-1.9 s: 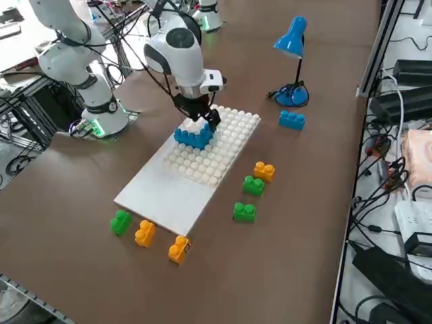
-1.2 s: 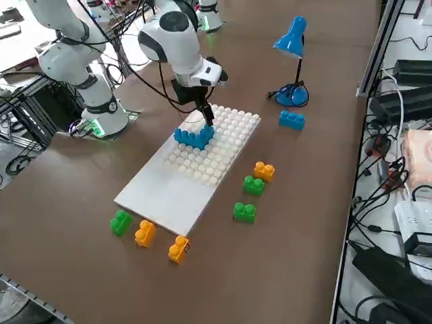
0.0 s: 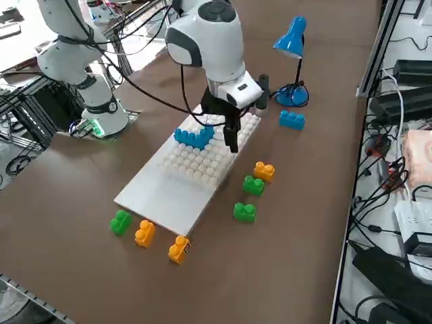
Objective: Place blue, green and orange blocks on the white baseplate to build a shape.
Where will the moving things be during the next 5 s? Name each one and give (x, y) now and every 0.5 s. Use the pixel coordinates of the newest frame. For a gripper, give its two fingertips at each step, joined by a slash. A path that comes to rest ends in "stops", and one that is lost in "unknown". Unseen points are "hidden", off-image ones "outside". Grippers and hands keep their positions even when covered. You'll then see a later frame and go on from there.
green block: (253, 186) (253, 186) (253, 186) (253, 186) (254, 186) (254, 187) (254, 188) (253, 180) (249, 149) (244, 117) (226, 114)
gripper: (234, 151)/(237, 129) (247, 168)/(250, 145) (248, 181)/(256, 159) (248, 188)/(259, 167) (247, 193)/(258, 173) (246, 197)/(257, 178) (249, 195)/(254, 185) (251, 193)/(256, 185) (254, 168)/(258, 160) (242, 127)/(246, 119) (216, 106)/(221, 100)

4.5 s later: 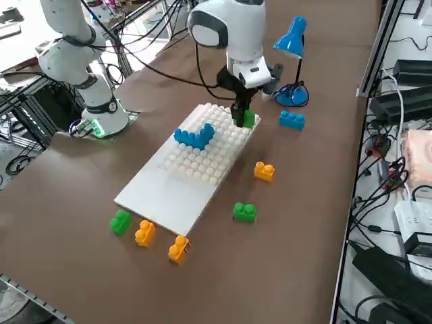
green block: (244, 117) (226, 114) (208, 110) (199, 111) (199, 115) (198, 119) (196, 117) (194, 115) (193, 118) (192, 120) (194, 122)
gripper: (242, 127)/(246, 119) (216, 106)/(221, 100) (201, 110)/(206, 104) (194, 117)/(199, 112) (196, 123)/(201, 117) (196, 126)/(201, 120) (195, 126)/(200, 120) (191, 122)/(196, 116) (189, 122)/(194, 116) (189, 126)/(194, 120) (193, 127)/(197, 122)

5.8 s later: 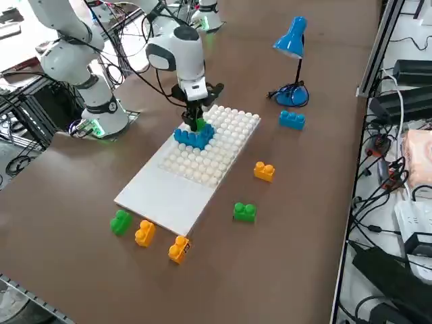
gripper: (195, 130)/(200, 124) (195, 132)/(199, 126) (195, 132)/(199, 126) (195, 132)/(200, 126) (195, 133)/(200, 127) (195, 133)/(200, 127) (196, 135)/(202, 126) (196, 137)/(207, 123) (197, 137)/(208, 122) (197, 129)/(208, 115) (207, 114)/(219, 99)

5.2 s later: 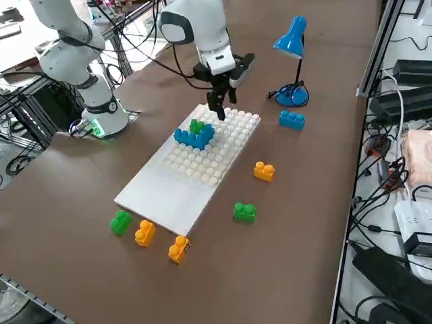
orange block: (264, 171) (264, 171) (264, 171) (264, 171) (264, 171) (264, 171) (264, 171) (264, 171) (263, 160) (261, 138) (259, 116)
gripper: (222, 120)/(234, 104) (247, 155)/(259, 136) (263, 169)/(274, 150) (263, 178)/(273, 159) (264, 178)/(274, 161) (265, 178)/(273, 164) (266, 177)/(271, 167) (266, 177)/(270, 168) (264, 176)/(268, 168) (267, 151)/(270, 143) (267, 120)/(266, 112)

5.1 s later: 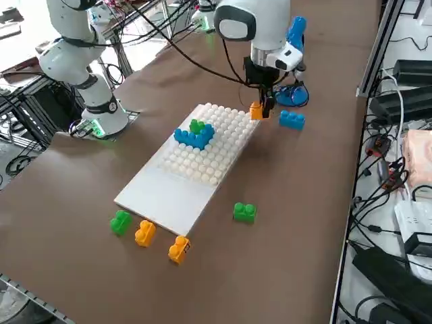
orange block: (259, 110) (248, 101) (238, 99) (227, 106) (220, 110) (214, 114) (210, 118) stops
gripper: (265, 116)/(262, 108) (256, 98)/(250, 94) (244, 102)/(237, 99) (235, 106)/(227, 104) (220, 114)/(214, 113) (216, 117)/(209, 116) (216, 119)/(209, 117) stops

